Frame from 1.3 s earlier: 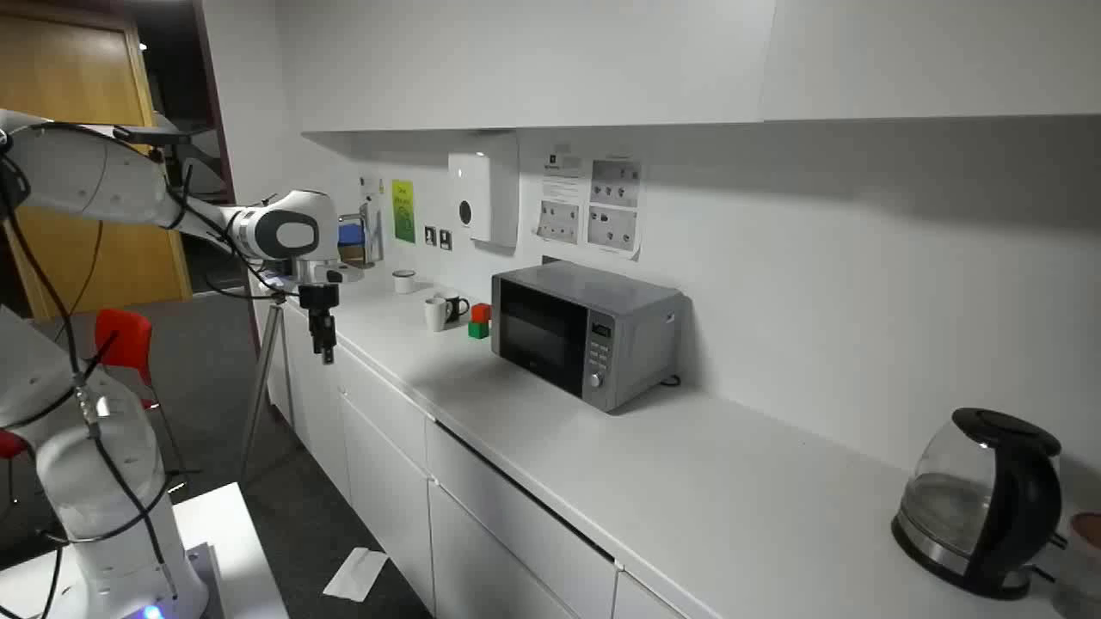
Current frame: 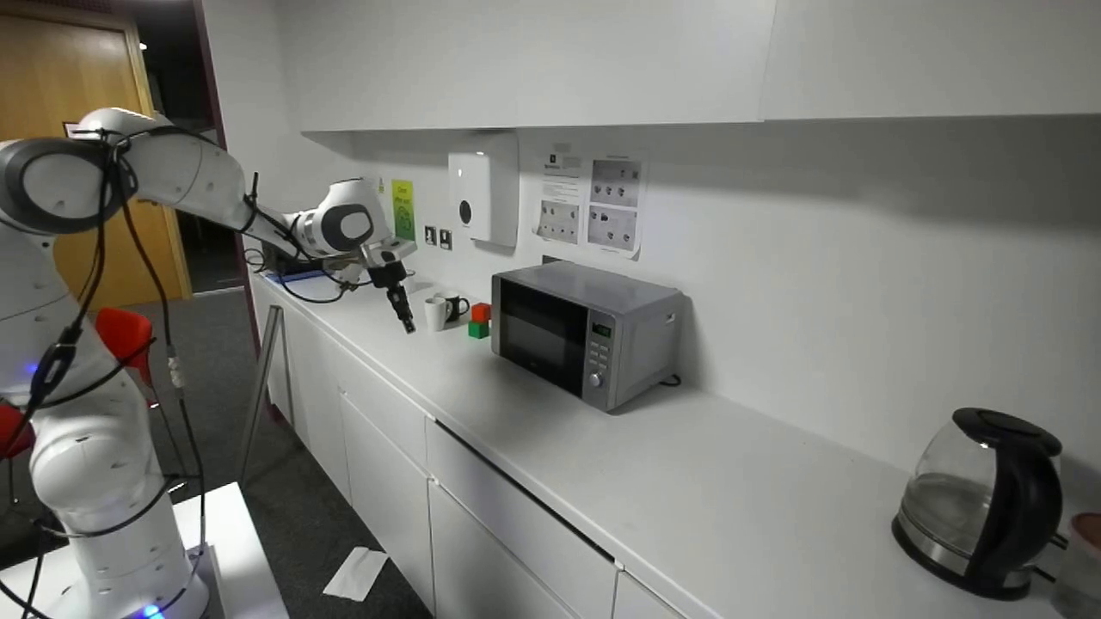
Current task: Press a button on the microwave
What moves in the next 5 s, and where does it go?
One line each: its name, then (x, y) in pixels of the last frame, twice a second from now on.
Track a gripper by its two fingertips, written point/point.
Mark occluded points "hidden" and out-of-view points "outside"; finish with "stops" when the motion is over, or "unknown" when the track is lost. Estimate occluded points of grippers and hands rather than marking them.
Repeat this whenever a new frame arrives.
gripper: (412, 330)/(409, 318) (443, 366)/(445, 351) (463, 376)/(468, 358) (475, 375)/(485, 355) (479, 370)/(492, 349) (477, 369)/(491, 348) (485, 363)/(500, 341) (525, 373)/(543, 349) (548, 377)/(565, 353) (561, 386)/(579, 362) (571, 394)/(590, 369)

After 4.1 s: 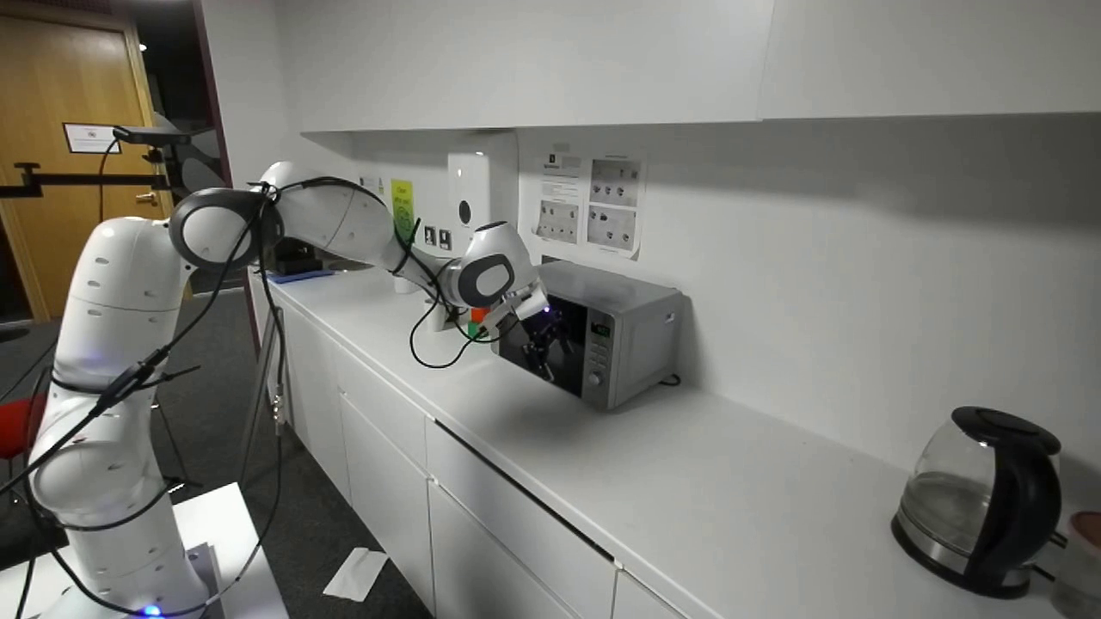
gripper: (552, 379)/(569, 354) (564, 389)/(582, 365) (573, 393)/(592, 368) (577, 391)/(597, 367) (580, 396)/(599, 372) (578, 396)/(598, 371) (575, 395)/(597, 371) (575, 395)/(597, 370) (568, 392)/(587, 368) (541, 398)/(560, 376) (518, 405)/(528, 383)

